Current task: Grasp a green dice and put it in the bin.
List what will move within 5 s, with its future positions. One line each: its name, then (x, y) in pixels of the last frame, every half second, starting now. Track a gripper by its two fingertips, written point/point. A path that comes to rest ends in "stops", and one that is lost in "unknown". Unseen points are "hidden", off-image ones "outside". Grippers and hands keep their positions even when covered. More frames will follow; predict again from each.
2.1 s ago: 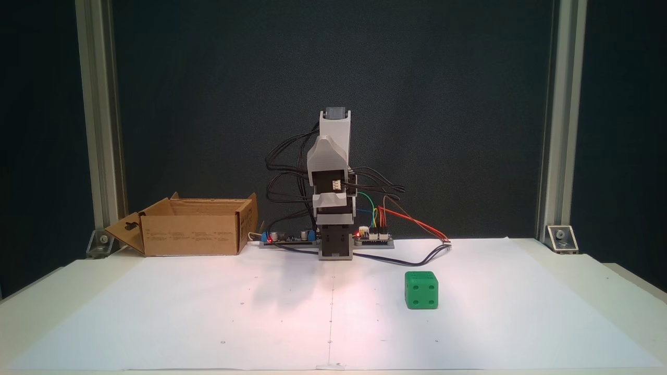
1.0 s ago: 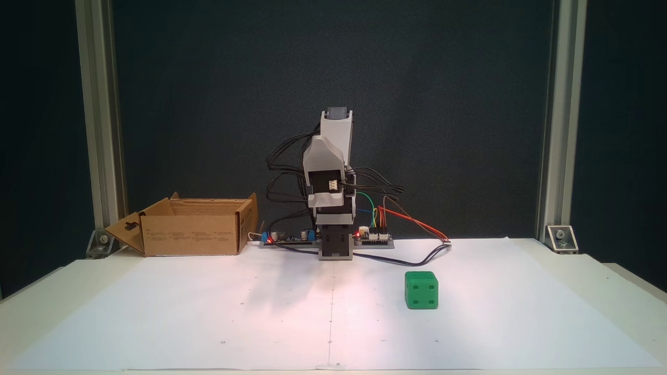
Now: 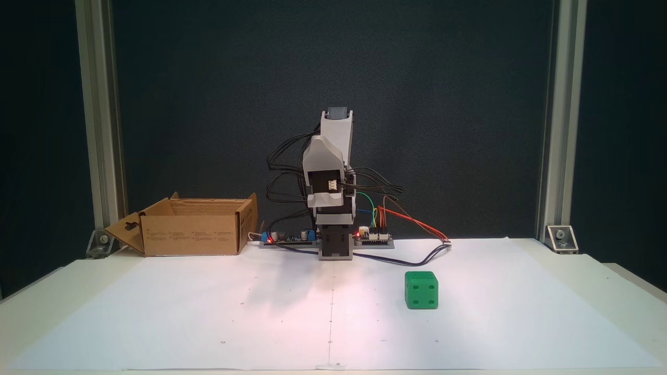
robot gripper: (318, 138)/(322, 198) (317, 157)/(321, 225) (331, 175)/(335, 234) (346, 165)/(344, 194) (367, 184)/(364, 189) (385, 202)/(382, 201) (403, 218)/(399, 215) (422, 241)/(413, 234) (425, 248)/(412, 243) (416, 262)/(404, 254) (405, 269)/(395, 259)

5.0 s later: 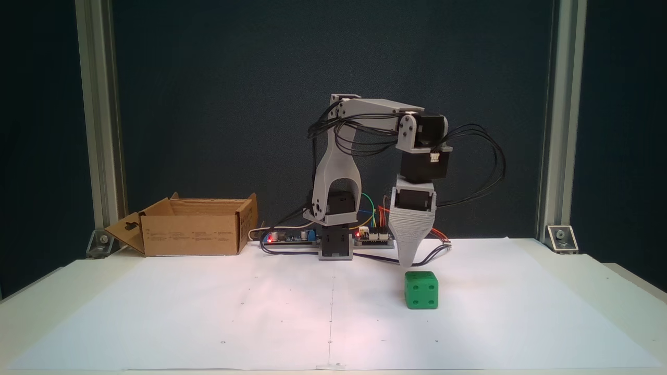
green dice: (421, 290) (421, 290) (421, 290) (421, 290) (421, 290) (421, 290) (416, 281) (378, 234) (288, 171) (191, 155) (206, 191)
robot gripper: (405, 269)/(395, 259) (394, 269)/(385, 259) (403, 275)/(393, 265) (411, 284)/(400, 272) (419, 296)/(407, 283) (422, 306)/(411, 292) (418, 303)/(410, 288) (376, 256)/(375, 245) (274, 179)/(294, 188) (169, 155)/(201, 170) (189, 198)/(220, 200)

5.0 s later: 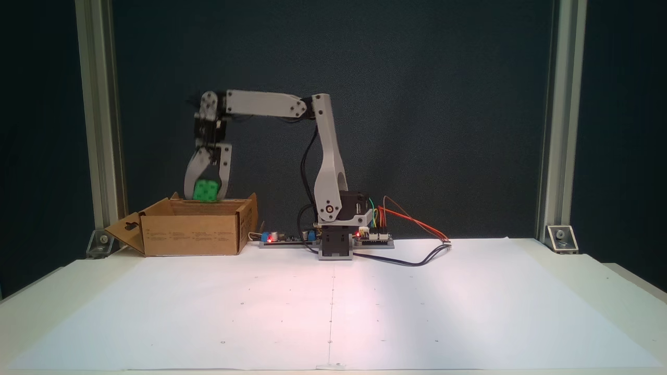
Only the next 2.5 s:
robot gripper: (189, 198)/(220, 200) (167, 186)/(207, 198) (163, 87)/(199, 136) (333, 136)/(335, 184) (324, 164)/(327, 218) (314, 192)/(318, 251)

